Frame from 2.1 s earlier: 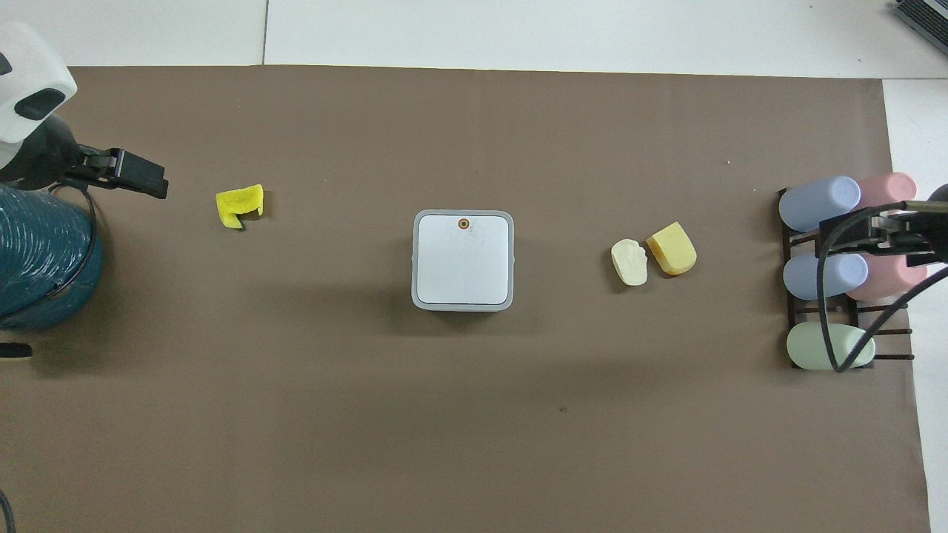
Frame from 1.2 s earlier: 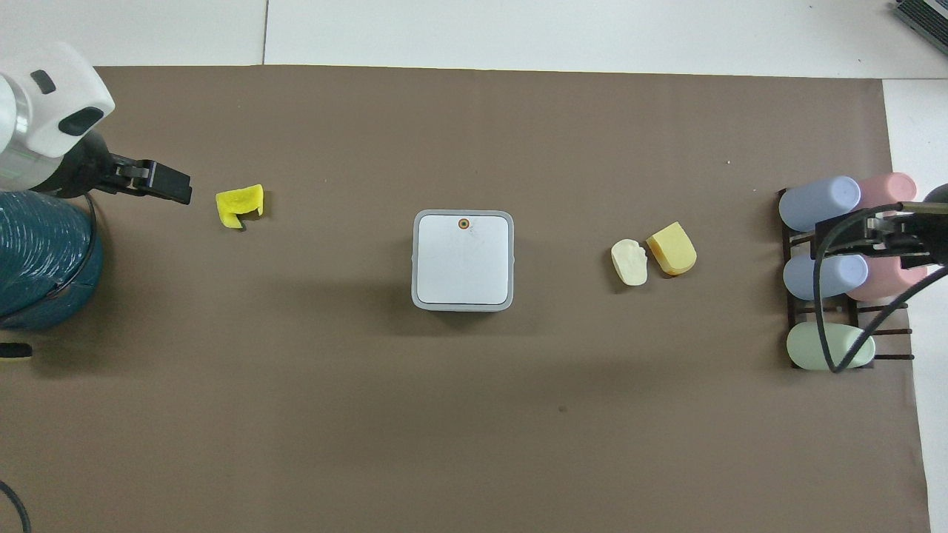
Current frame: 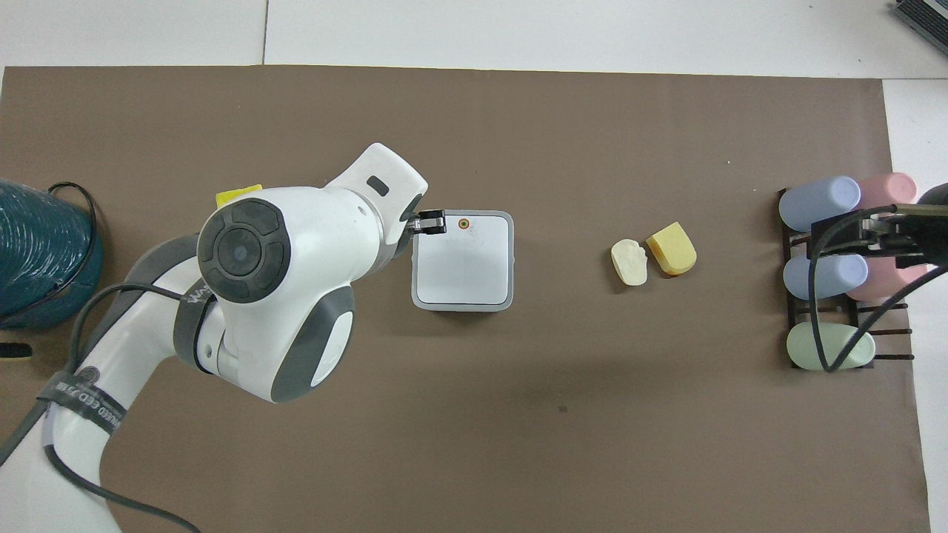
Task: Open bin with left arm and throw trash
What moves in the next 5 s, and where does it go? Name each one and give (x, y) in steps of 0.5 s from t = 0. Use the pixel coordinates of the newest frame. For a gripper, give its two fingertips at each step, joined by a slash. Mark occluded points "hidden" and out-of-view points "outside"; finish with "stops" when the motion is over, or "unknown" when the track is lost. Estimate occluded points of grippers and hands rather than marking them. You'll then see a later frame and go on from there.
white bin lid: (462, 259) (462, 259) (462, 259) (462, 270) (462, 289) stops
pale yellow food wedge: (673, 249) (673, 249) (673, 249) (673, 249) (673, 249) (673, 249) (673, 249) (673, 248) (679, 235) (554, 225) (467, 252)
robot's left gripper: (421, 217)/(417, 218) (450, 218)/(447, 218) (463, 224)/(460, 224) (465, 222)/(461, 223) (433, 199)/(428, 200) (349, 169)/(336, 172) (281, 153)/(225, 167) (259, 172)/(205, 181) (259, 181)/(208, 189) (264, 202)/(221, 208) (247, 193)/(241, 193)
robot's right gripper: (898, 256)/(814, 248) (896, 258)/(812, 250) (893, 259)/(810, 252) (872, 248)/(790, 243) (851, 229)/(771, 225) (740, 211)/(676, 216) (704, 220)/(654, 238) (686, 233)/(669, 241) (689, 220)/(685, 221) (564, 211)/(561, 210) (473, 237)/(471, 236)

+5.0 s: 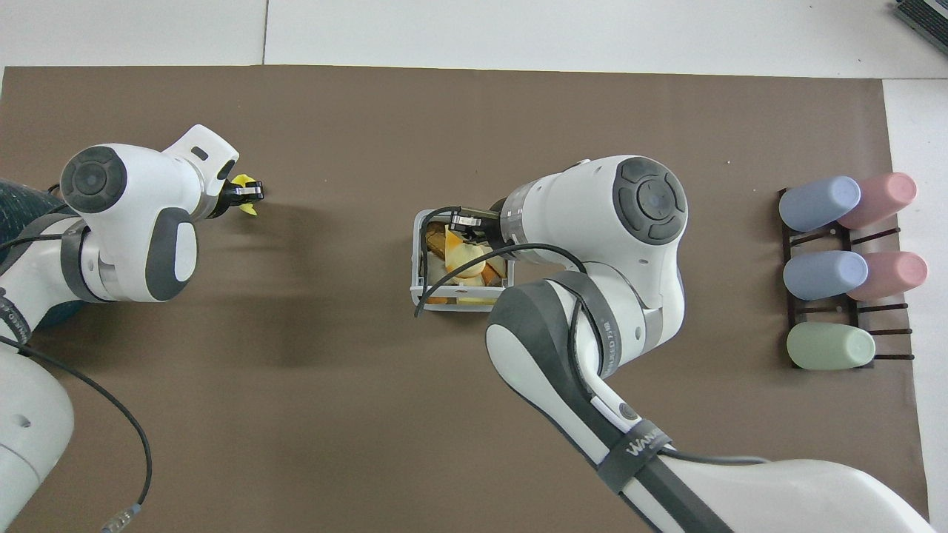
bright yellow peel scrap: (243, 194) (261, 171) (327, 167) (400, 187) (439, 229) (450, 247) stops
pale yellow food wedge: (467, 252) (480, 259) (489, 253) stops
off-white food slice: hidden hidden hidden (630, 262) (630, 262) (630, 259) (615, 240) (534, 213) (475, 236) (476, 244) (476, 244)
robot's left gripper: (247, 194)/(241, 195) (253, 172)/(250, 172) (336, 165)/(332, 166) (419, 188)/(415, 189) (478, 233)/(459, 235) (487, 234)/(426, 242) (366, 214)/(296, 215) (154, 182)/(73, 180) (120, 184)/(36, 184) (130, 200)/(49, 199) (133, 207)/(52, 206)
robot's right gripper: (473, 237)/(470, 236) (492, 244)/(460, 235) (553, 221)/(496, 209) (672, 226)/(623, 240) (661, 256)/(616, 276) (645, 259)/(623, 269) (637, 243)/(631, 245) (532, 214)/(527, 213) (480, 243)/(464, 237) (502, 246)/(452, 227) (604, 188)/(545, 179)

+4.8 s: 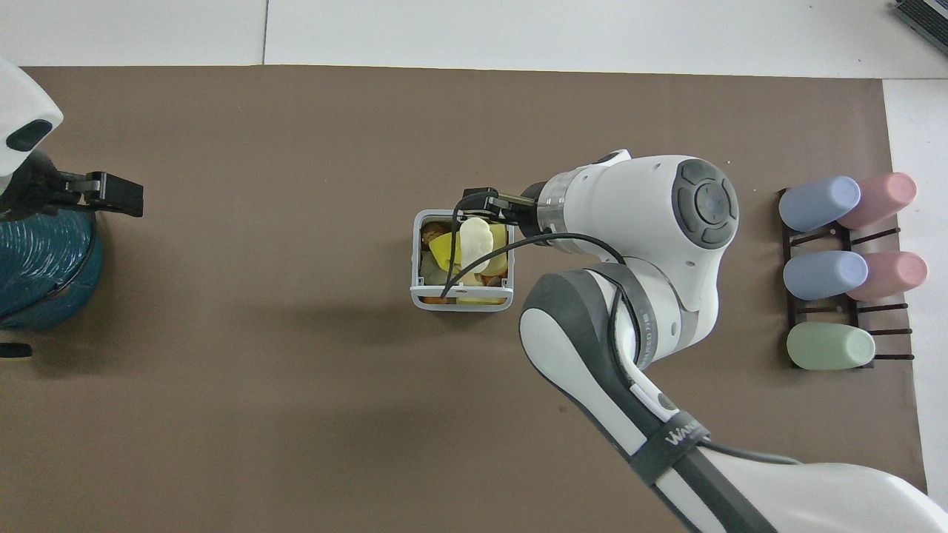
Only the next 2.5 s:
robot's right gripper: (522, 225)/(469, 209) (698, 186)/(632, 174) (831, 224)/(750, 212) (916, 249)/(825, 241) (923, 249)/(835, 239) (922, 253)/(833, 243)

